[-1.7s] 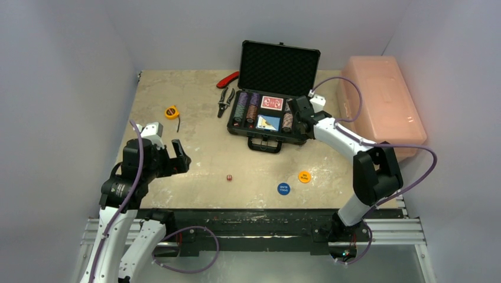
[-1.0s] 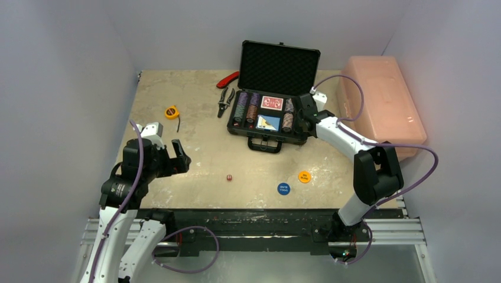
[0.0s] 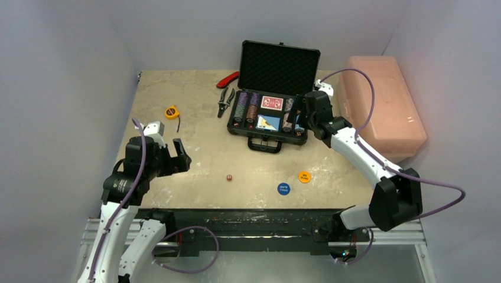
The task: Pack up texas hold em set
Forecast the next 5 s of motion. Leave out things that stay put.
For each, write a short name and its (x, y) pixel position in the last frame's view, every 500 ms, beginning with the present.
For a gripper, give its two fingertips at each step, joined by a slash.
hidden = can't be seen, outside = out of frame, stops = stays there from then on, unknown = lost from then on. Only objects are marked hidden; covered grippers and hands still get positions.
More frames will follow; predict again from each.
robot's left gripper: (167, 164)/(190, 160) (180, 169)/(203, 167) (199, 172)/(219, 173) (218, 173)/(230, 174) (222, 177)/(231, 178) (226, 177)/(232, 177) (227, 177)/(232, 178) (228, 179)/(232, 179) (231, 179)/(231, 179) (233, 172)/(234, 172) (243, 159)/(244, 159)
robot's right gripper: (290, 115)/(309, 121) (287, 111)/(307, 115) (287, 111)/(307, 115) (287, 113)/(307, 117) (287, 114)/(306, 118) (284, 115)/(304, 119) (283, 115)/(303, 119) (282, 116)/(303, 119) (282, 116)/(303, 119) (285, 116)/(305, 120) (306, 114)/(328, 124)

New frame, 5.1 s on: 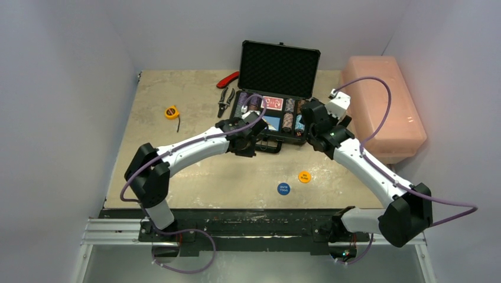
robot's left gripper: (248, 155)/(249, 155) (265, 143)/(266, 143) (280, 132)/(281, 132) (287, 128)/(288, 128) (286, 127)/(287, 127) (286, 127)/(287, 127) (282, 129)/(290, 130) (280, 129)/(290, 131) (261, 126)/(282, 131) (236, 125)/(259, 131) (200, 126)/(225, 134)
robot's right gripper: (312, 115)/(333, 127) (323, 118)/(342, 133) (328, 119)/(346, 136) (328, 119)/(346, 137) (327, 119)/(345, 137) (328, 119)/(346, 136) (327, 118)/(345, 136) (327, 118)/(345, 135) (321, 116)/(342, 132) (308, 118)/(330, 129) (292, 141)/(314, 148)

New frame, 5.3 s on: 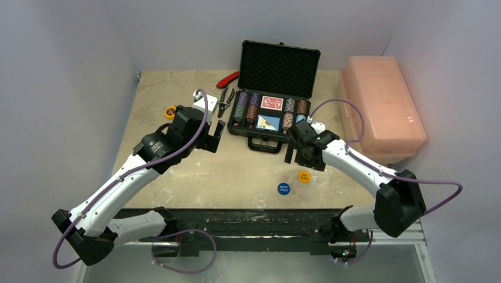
orange blind button: (305, 177) (305, 177) (305, 177) (305, 177) (305, 177) (305, 177) (305, 177) (305, 177) (305, 176) (305, 175) (301, 162)
robot's right gripper: (291, 161)/(313, 167) (294, 169)/(316, 175) (295, 173)/(317, 180) (296, 172)/(316, 178) (296, 173)/(312, 179) (296, 174)/(312, 179) (297, 174)/(311, 178) (299, 174)/(310, 178) (299, 175)/(310, 178) (300, 173)/(310, 177) (297, 158)/(307, 162)

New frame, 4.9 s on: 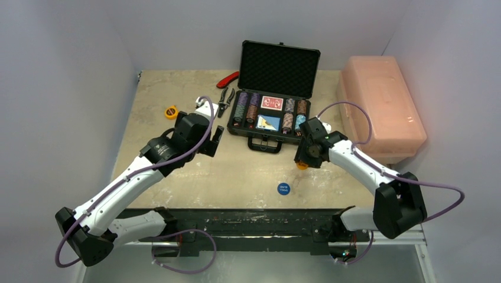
orange blind button: (302, 164) (295, 147) (285, 129) (276, 112) (271, 100) (272, 98) (272, 99) stops
robot's right gripper: (297, 161)/(308, 165) (290, 142)/(300, 146) (281, 124)/(291, 128) (272, 108)/(281, 112) (266, 96)/(275, 100) (268, 94)/(277, 98) (269, 95)/(278, 98) (268, 100)/(278, 102) (268, 100)/(277, 102) (263, 97)/(282, 102) (264, 91)/(284, 96)

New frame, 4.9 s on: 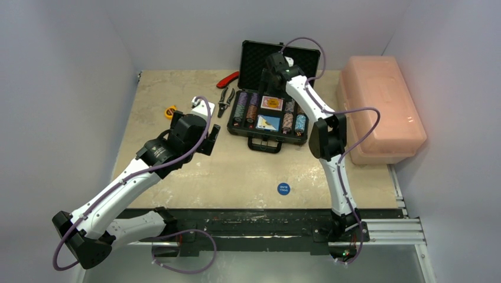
robot's left gripper: (184, 131)/(207, 139) (183, 131)/(207, 139) (185, 132)/(209, 141) (214, 145)/(234, 157) (243, 161)/(261, 173) (261, 169)/(279, 180) (271, 175)/(288, 185) (274, 179)/(291, 189) (278, 185)/(293, 194) stops
robot's right gripper: (264, 94)/(283, 98) (267, 80)/(289, 85) (273, 98)/(296, 100) (290, 96)/(314, 101) (316, 92)/(339, 104) (335, 95)/(353, 114) (344, 102)/(358, 124) (342, 105)/(357, 127) (347, 108)/(360, 131) stops

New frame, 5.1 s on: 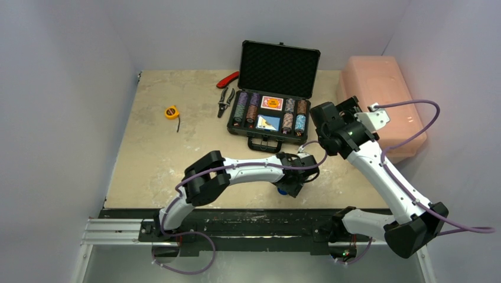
blue blind button: (283, 188) (283, 188) (283, 188) (283, 188) (283, 188) (280, 186) hidden hidden hidden (271, 137) (275, 126)
robot's left gripper: (280, 187)/(291, 194) (282, 187)/(291, 193) (282, 187)/(290, 193) (282, 187)/(290, 193) (280, 186)/(289, 192) (277, 184)/(286, 189) (273, 179)/(282, 184) (266, 165)/(275, 169) (264, 146)/(274, 150) (267, 130)/(277, 134) (274, 122)/(283, 126)

